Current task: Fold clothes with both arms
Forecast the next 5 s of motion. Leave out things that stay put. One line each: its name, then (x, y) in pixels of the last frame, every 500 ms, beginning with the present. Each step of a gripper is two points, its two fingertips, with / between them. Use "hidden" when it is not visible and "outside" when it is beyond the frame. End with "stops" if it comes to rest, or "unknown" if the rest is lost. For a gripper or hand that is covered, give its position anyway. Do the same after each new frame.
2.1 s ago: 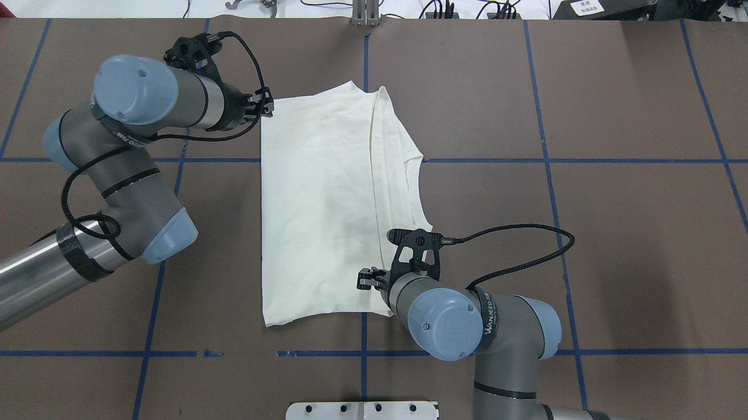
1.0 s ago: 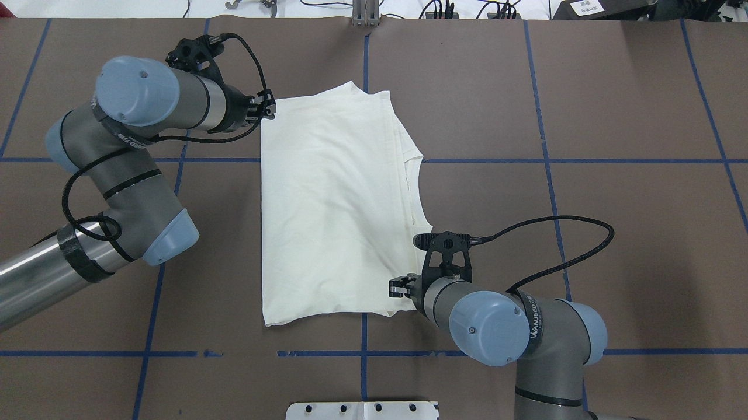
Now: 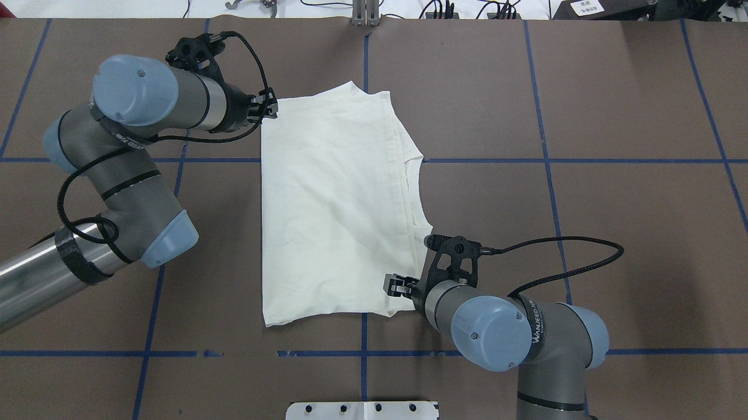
white shirt: (337, 204) (337, 204) (337, 204) (337, 204) (337, 204) (337, 204) (336, 205) (345, 220) (351, 229) (355, 236) (358, 240)
robot's left gripper: (261, 120)/(275, 114) (255, 119)/(269, 113) (254, 119)/(268, 112) (252, 120)/(267, 113) (252, 120)/(267, 114) (252, 120)/(267, 114) (250, 125)/(265, 118) (265, 201)/(281, 186) (274, 295)/(295, 275) (263, 347)/(295, 318) (267, 358)/(294, 334)
robot's right gripper: (396, 280)/(428, 285) (384, 280)/(413, 299) (385, 277)/(413, 298) (390, 275)/(417, 296) (392, 277)/(417, 297) (400, 286)/(404, 289) (398, 289)/(400, 290) (406, 305)/(408, 306) (419, 324)/(421, 325) (422, 329)/(424, 331) (423, 329)/(425, 331)

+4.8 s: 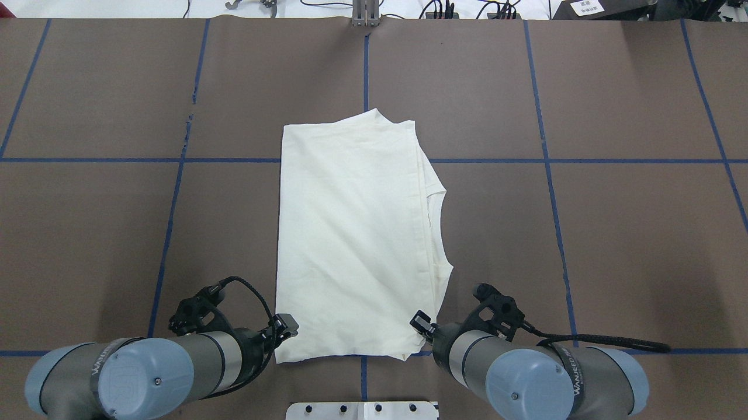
white shirt: (358, 240) (358, 240) (358, 240) (359, 242) (362, 247) (363, 259) (360, 262) (358, 238) (358, 218) (358, 208) (354, 203)
robot's left gripper: (264, 356)/(295, 328) (272, 360)/(293, 341) (276, 368)/(294, 352) (283, 365)/(288, 361) (286, 363)/(287, 362) (290, 389)/(290, 388) (304, 390)/(304, 389) (293, 285)/(294, 285) (278, 208)/(279, 208) (276, 178)/(277, 177) (271, 168)/(271, 168)
robot's right gripper: (423, 329)/(425, 331) (423, 329)/(425, 331) (423, 329)/(425, 331) (426, 329)/(428, 330) (426, 329)/(428, 330) (434, 343)/(436, 344) (434, 336)/(436, 337) (420, 254)/(422, 256) (409, 185)/(411, 188) (398, 161)/(399, 163) (395, 152)/(397, 154)

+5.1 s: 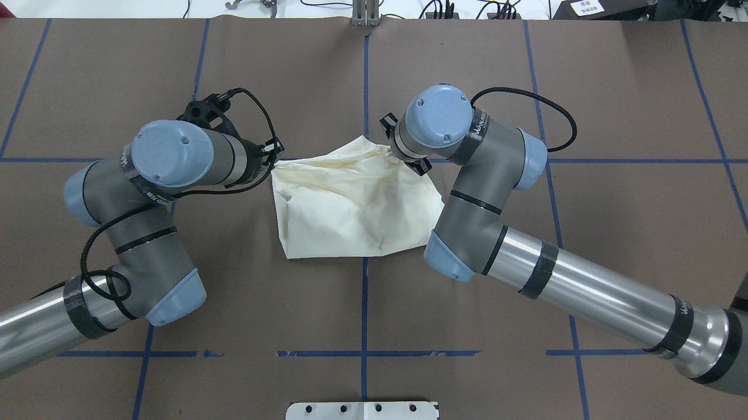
robot's left gripper: (271, 166)/(271, 165) (276, 160)/(277, 160) (276, 147)/(281, 143) (264, 150)/(272, 144) (267, 188)/(274, 184) (270, 208)/(277, 204) (271, 209)/(278, 205) (272, 210)/(279, 206) (286, 232)/(293, 228) (302, 253)/(306, 251) (319, 278)/(319, 278)
robot's right gripper: (396, 151)/(398, 153) (391, 142)/(400, 153) (394, 141)/(395, 142) (393, 139)/(393, 139) (389, 132)/(394, 139) (379, 121)/(396, 143) (378, 128)/(399, 157) (383, 140)/(393, 154) (387, 150)/(388, 150) stops

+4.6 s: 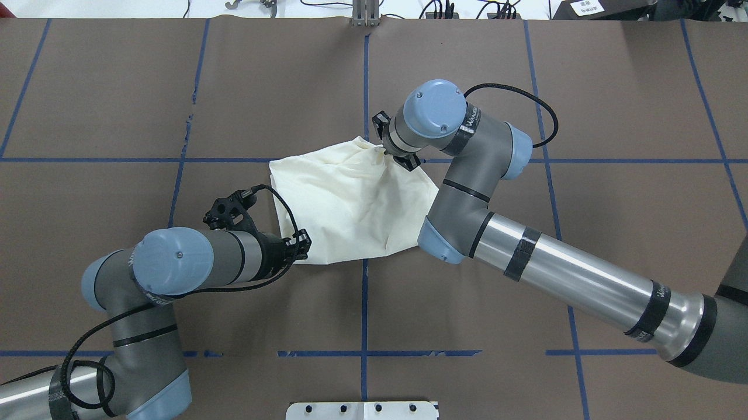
robot's left gripper: (304, 254)/(307, 252) (319, 283)/(319, 283) (314, 273)/(314, 272) (296, 236)/(301, 232) (297, 227)/(304, 221) (288, 210)/(295, 203) (281, 215)/(299, 201) (287, 220)/(308, 203) (298, 226)/(305, 221) (303, 235)/(304, 234) (303, 239)/(304, 238)

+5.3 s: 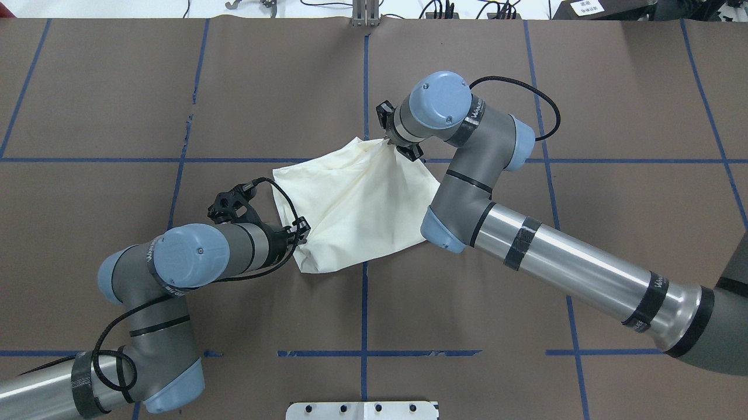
robot's left gripper: (303, 239)/(304, 238) (295, 233)/(306, 225) (306, 201)/(309, 198) (348, 188)/(348, 188) (335, 166)/(335, 166) (311, 135)/(311, 135) (267, 118)/(267, 117) (137, 108)/(137, 108) outside outside outside
robot's right gripper: (389, 139)/(390, 140) (384, 118)/(398, 138) (395, 109)/(420, 143) (426, 107)/(453, 139) (435, 110)/(462, 141) (433, 111)/(461, 143) (439, 105)/(469, 136) (537, 104)/(576, 123) (683, 92)/(728, 98) outside outside

